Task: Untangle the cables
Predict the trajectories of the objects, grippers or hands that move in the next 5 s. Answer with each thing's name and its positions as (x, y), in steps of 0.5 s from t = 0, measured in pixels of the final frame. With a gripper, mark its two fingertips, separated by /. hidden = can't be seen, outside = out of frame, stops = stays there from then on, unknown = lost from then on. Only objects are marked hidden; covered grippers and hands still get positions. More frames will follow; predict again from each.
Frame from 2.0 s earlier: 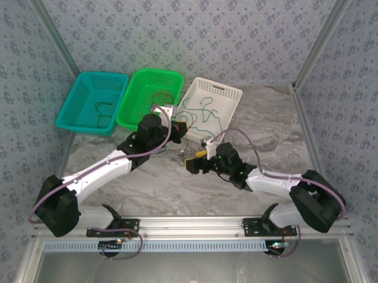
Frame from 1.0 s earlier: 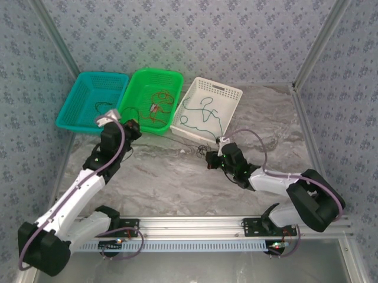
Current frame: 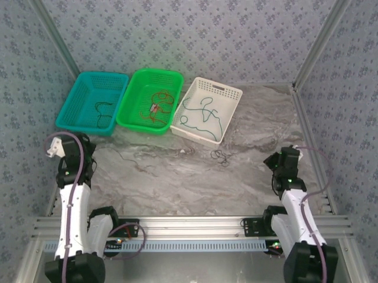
thin black cable: (121, 158) (134, 135) (145, 118) (148, 124) (143, 128) (124, 123) (106, 118) (94, 116) stops
thin black cable: (221, 157) (226, 148) (229, 133) (222, 100) (218, 78) (215, 84) (212, 90) (208, 94) (204, 96) (202, 98) (199, 101)
robot's left gripper: (82, 147)/(82, 147) (115, 133)/(115, 132) (140, 108)/(141, 107) (144, 112)/(144, 112) (127, 105)/(128, 104) (64, 59)/(65, 59) (82, 78)/(85, 76) (90, 100)/(111, 92) (181, 109)/(192, 122) (202, 108)/(209, 122) (206, 111)/(206, 111)
robot's right gripper: (274, 157)/(274, 157) (250, 145)/(250, 145) (241, 103)/(241, 103) (227, 45)/(227, 45) (225, 19)/(225, 19) (217, 37)/(217, 37) (211, 48)/(211, 48) (207, 52)/(207, 52) (196, 54)/(196, 54) (192, 57)/(192, 57) (196, 58)/(196, 58)

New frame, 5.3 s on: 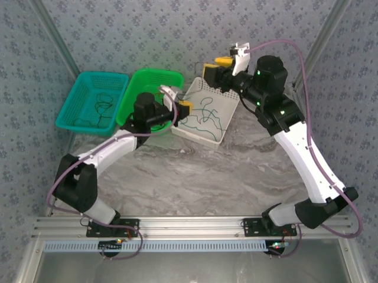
thin black cable: (198, 103) (163, 97) (127, 91) (99, 88) (100, 100) (103, 104) stops
robot's left gripper: (192, 106)/(193, 106) (178, 79)/(178, 79) (128, 58)/(128, 58) (92, 58)/(92, 58) (91, 83)/(92, 83) (95, 102)/(98, 102) (81, 100)/(101, 96) (80, 101)/(101, 91) (90, 136)/(111, 128) (96, 144)/(115, 137) (105, 141)/(124, 137)
robot's right gripper: (205, 66)/(216, 61) (220, 74)/(245, 69) (225, 77)/(248, 75) (225, 82)/(247, 81) (227, 87)/(250, 87) (234, 92)/(256, 92) (239, 93)/(261, 95) (244, 97)/(266, 100) (264, 120)/(284, 129) (262, 129)/(282, 135) (257, 133)/(277, 136)

